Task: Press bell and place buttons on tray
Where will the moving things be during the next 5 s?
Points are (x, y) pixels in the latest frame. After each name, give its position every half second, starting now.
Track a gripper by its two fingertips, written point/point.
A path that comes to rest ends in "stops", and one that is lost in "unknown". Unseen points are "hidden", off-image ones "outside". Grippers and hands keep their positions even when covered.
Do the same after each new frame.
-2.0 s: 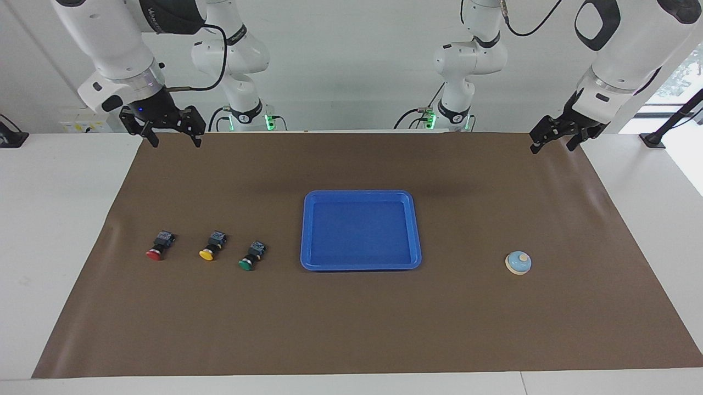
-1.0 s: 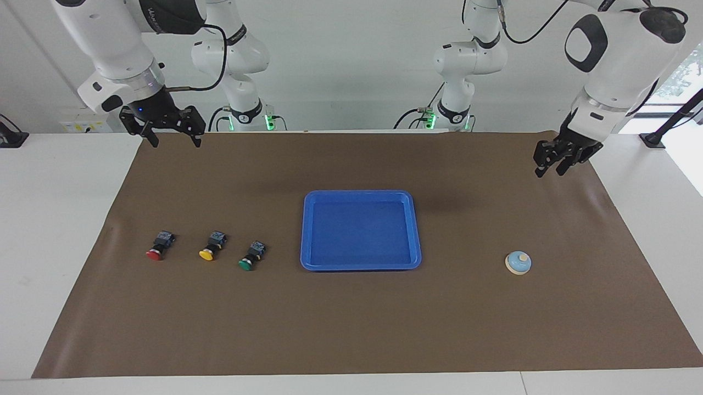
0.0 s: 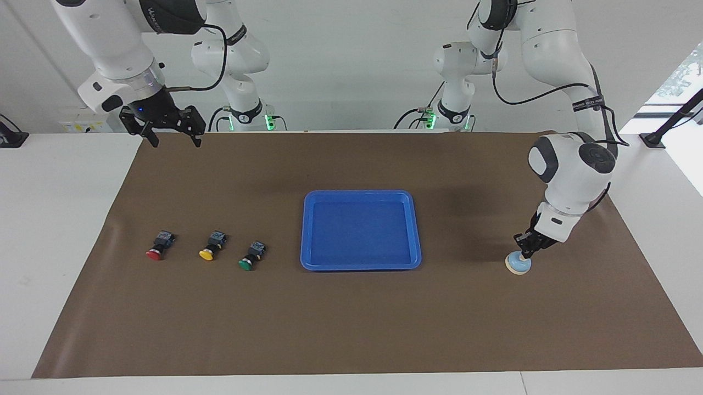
robot's left gripper: (530, 255)/(530, 255) (529, 262)/(529, 262) (542, 230)/(550, 229) (542, 161)/(576, 155) (537, 156)/(569, 151) (531, 154)/(563, 149) stops
robot's right gripper: (157, 143)/(196, 143) (157, 143)/(196, 143) (157, 143)/(196, 143) (157, 143)/(196, 143) (159, 143)/(199, 143) (174, 151)/(213, 151) (207, 186)/(241, 189) (226, 222)/(257, 227) (235, 240)/(264, 246) (239, 248)/(267, 254) (246, 253)/(259, 255)

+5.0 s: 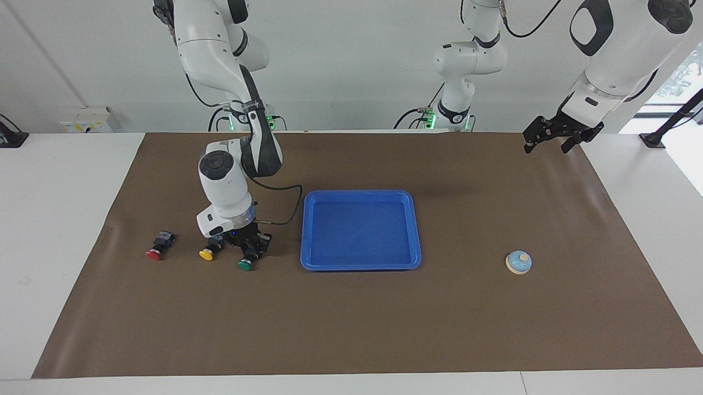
green push button: (250, 256) (263, 247) (301, 231) (325, 226) stops
robot's right gripper: (246, 253)/(259, 255) (253, 247)/(267, 249) (312, 221)/(326, 222) (322, 225)/(335, 226) (321, 225)/(333, 226) (318, 216)/(347, 220) (265, 206)/(296, 214) (202, 217)/(232, 225) (196, 223)/(223, 231) (199, 236)/(225, 245) (208, 242)/(222, 247)

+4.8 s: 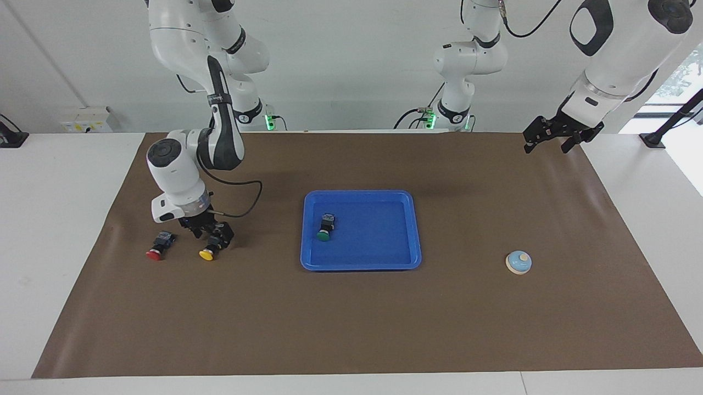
yellow push button: (213, 246) (223, 242) (241, 236) (300, 218) (350, 210) (358, 218) (353, 223) stops
robot's right gripper: (203, 240)/(226, 248) (212, 242)/(223, 246) (233, 234)/(246, 237) (298, 214)/(311, 216) (351, 206)/(364, 209) (351, 221)/(363, 223) (348, 220)/(360, 222) (341, 208)/(368, 216) (299, 206)/(327, 218) (217, 217)/(247, 228) (165, 226)/(194, 236)

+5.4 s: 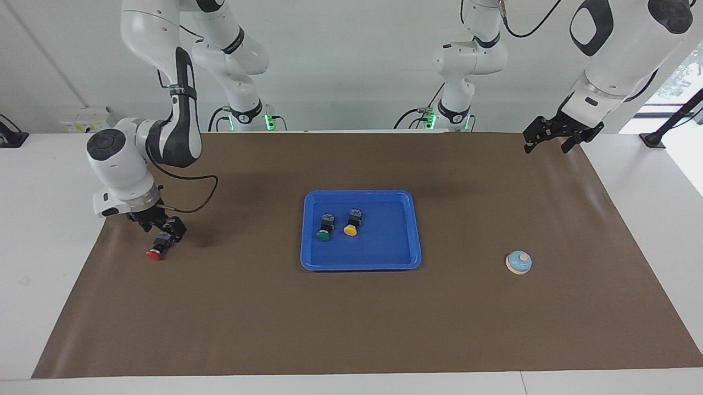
red push button: (160, 245) (160, 245) (160, 245) (163, 247) (189, 240) (243, 227) (327, 211) (367, 214) (382, 219) stops
robot's right gripper: (149, 229)/(177, 239) (146, 238)/(173, 247) (151, 242)/(172, 248) (158, 244)/(170, 248) (183, 236)/(197, 239) (247, 222)/(261, 225) (327, 204)/(342, 206) (373, 212)/(386, 215) (376, 219)/(389, 221) (369, 213)/(394, 220) (334, 213)/(363, 224)

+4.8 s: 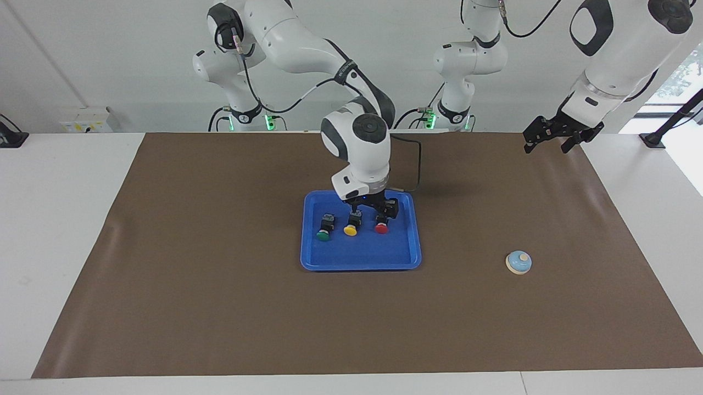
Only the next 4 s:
robot's left gripper: (531, 149)/(565, 148) (534, 156)/(567, 156) (540, 219)/(541, 219) (530, 261)/(531, 261) (528, 258)/(529, 258) (528, 258)/(528, 258) (543, 228)/(547, 228) (539, 160)/(571, 159) (529, 155)/(564, 154)
robot's right gripper: (357, 211)/(385, 220) (296, 216)/(327, 225) (216, 219)/(252, 222) (175, 200)/(213, 199) (140, 141)/(182, 141) stops

